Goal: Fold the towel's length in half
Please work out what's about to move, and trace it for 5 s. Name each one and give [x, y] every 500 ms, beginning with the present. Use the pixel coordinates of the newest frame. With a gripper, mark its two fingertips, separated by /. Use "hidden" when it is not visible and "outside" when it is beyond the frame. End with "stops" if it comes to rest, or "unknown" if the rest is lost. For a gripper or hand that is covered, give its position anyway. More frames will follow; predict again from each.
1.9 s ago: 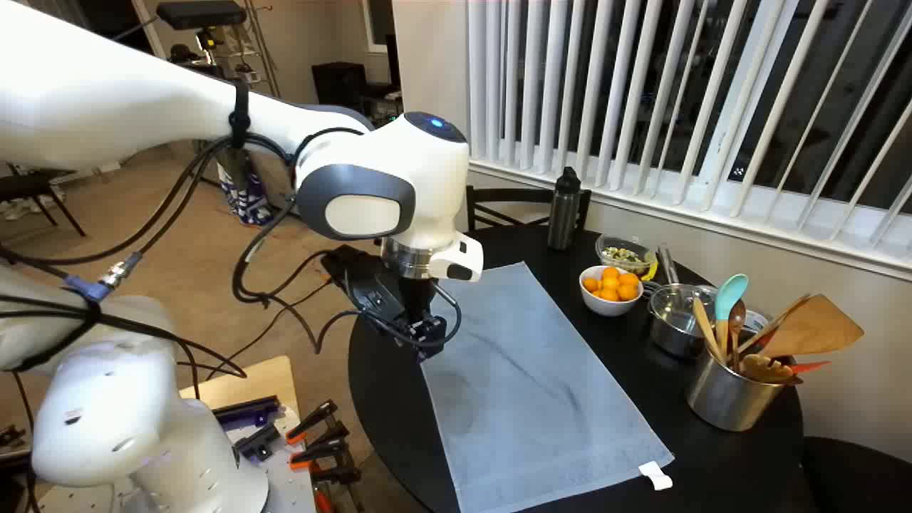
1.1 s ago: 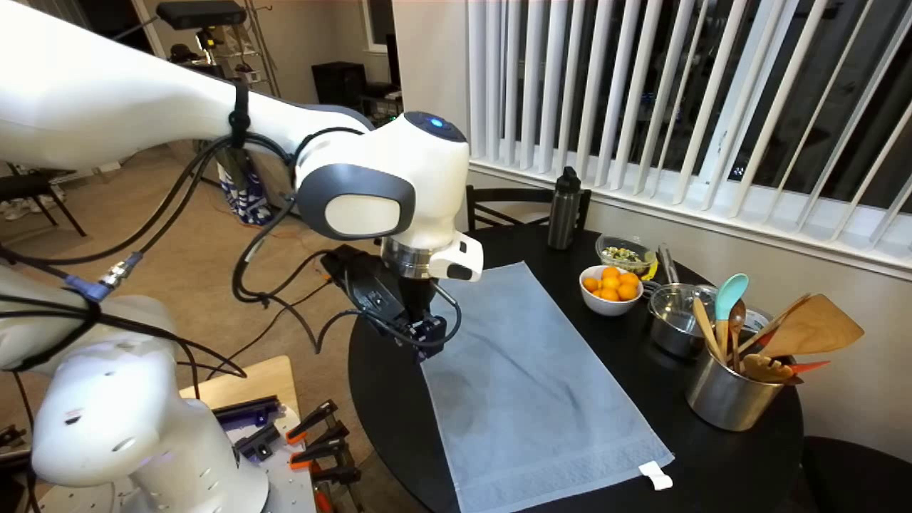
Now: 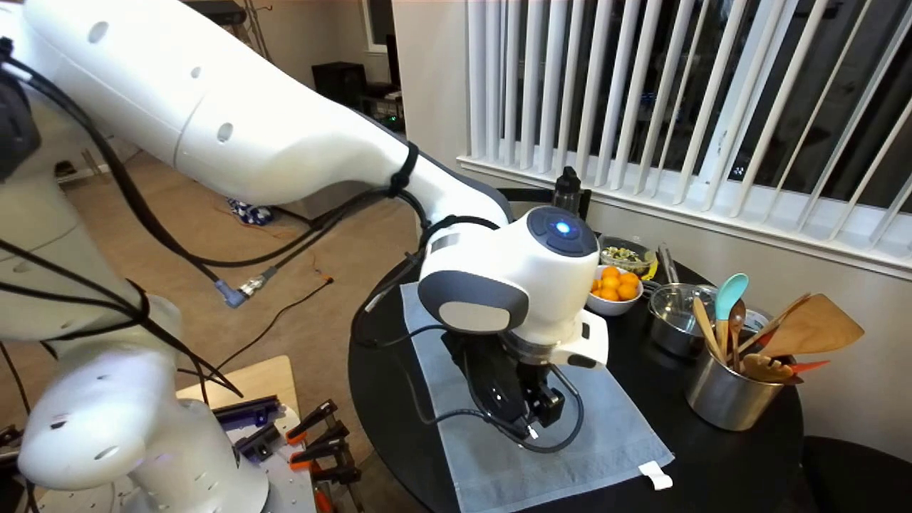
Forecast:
gripper: [531, 419]/[500, 373] [546, 439]/[513, 392] [570, 439]/[543, 389] [606, 471]/[582, 420] [613, 495]/[591, 443] [610, 502]/[590, 450] [606, 487]/[583, 439] [596, 466]/[575, 421] [597, 470]/[581, 433] [595, 467]/[589, 453] [593, 459]/[592, 457]

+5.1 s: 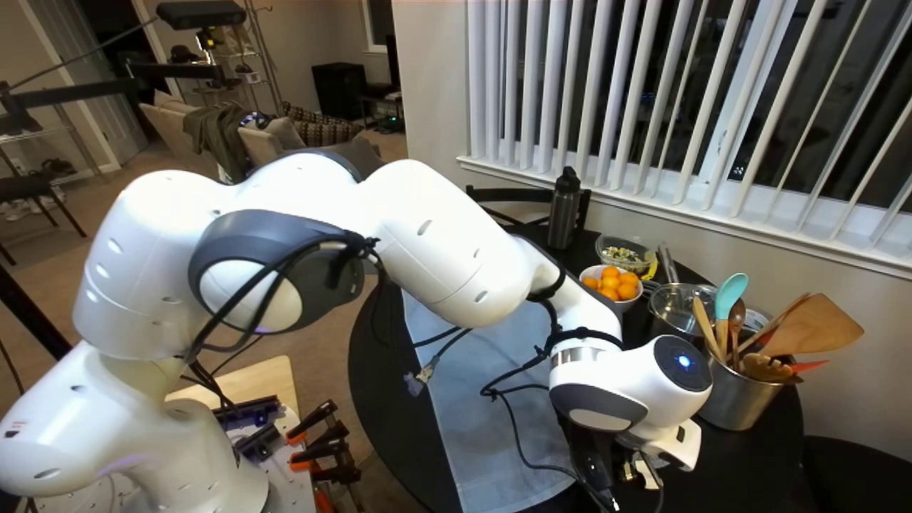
blue towel: [520, 390] [532, 409] [545, 426] [551, 433] [545, 426] [538, 415] [533, 405] [530, 394] [525, 382] [523, 373] [523, 367]
gripper: [595, 459]/[594, 457] [626, 491]/[624, 488] outside outside [645, 512]/[643, 509] [593, 435]/[591, 433] [571, 388]/[570, 387] [556, 346]/[555, 345] [534, 318]/[533, 317] [519, 302]/[519, 301] [530, 291]/[529, 289]

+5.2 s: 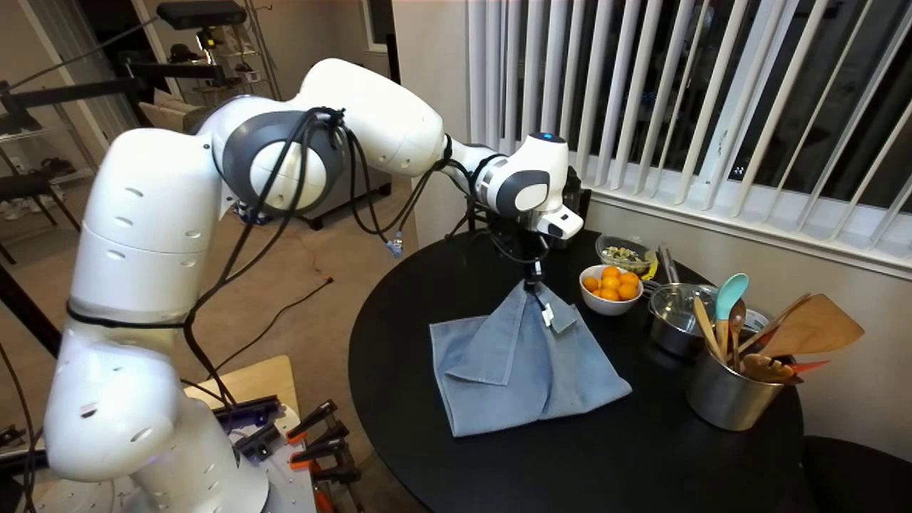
gripper: [530, 290]/[530, 289] [527, 289]/[527, 288] [524, 293]/[524, 292] [521, 296]/[520, 296] [522, 301]/[521, 300] [525, 306]/[520, 294] [531, 309]/[520, 289] [540, 323]/[516, 306] [542, 340]/[509, 325] [531, 361]/[497, 344] [524, 363]/[492, 343]

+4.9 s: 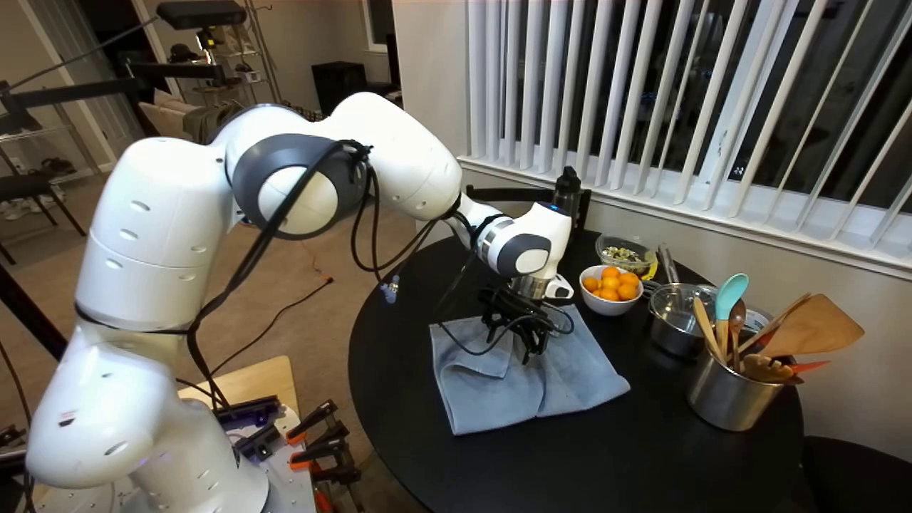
gripper: [524, 363]/[492, 343] [525, 365]/[492, 345] [514, 376]/[484, 354] [511, 375]/[482, 352] [504, 369]/[475, 346] [494, 364]/[467, 340] [485, 361]/[469, 345] [479, 352]/[476, 349] [471, 339]/[471, 339] [455, 324]/[454, 324] [448, 315]/[447, 314]

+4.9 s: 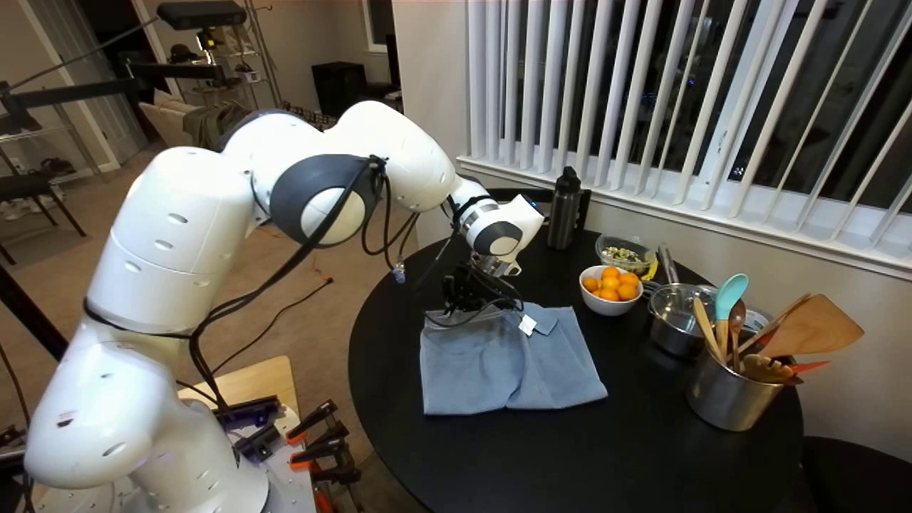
gripper: [448, 316]/[447, 315] [445, 315]/[444, 314] [443, 315]/[442, 315] [445, 318]/[435, 311] [443, 314]/[421, 297] [468, 311]/[442, 293] [504, 304]/[477, 285] [529, 319]/[504, 295] [540, 330]/[520, 300] [542, 334]/[524, 304] [551, 335]/[535, 304]

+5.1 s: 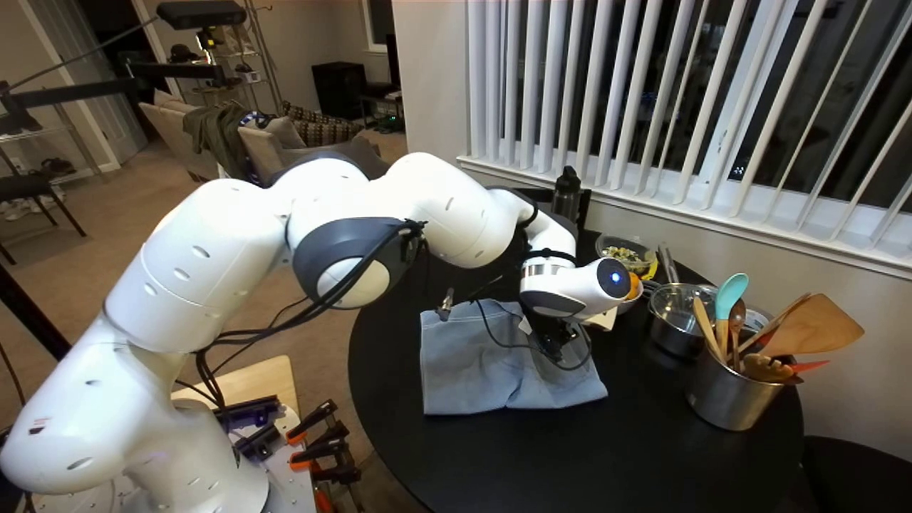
gripper: [552, 335]/[536, 304] [554, 338]/[540, 307] [551, 332]/[539, 300] [544, 327]/[534, 298] [538, 319]/[533, 305] [537, 308]/[536, 306] [540, 293]/[540, 291] [553, 290]/[552, 288] [548, 293]/[544, 286] [547, 296]/[534, 275] [547, 306]/[529, 279]

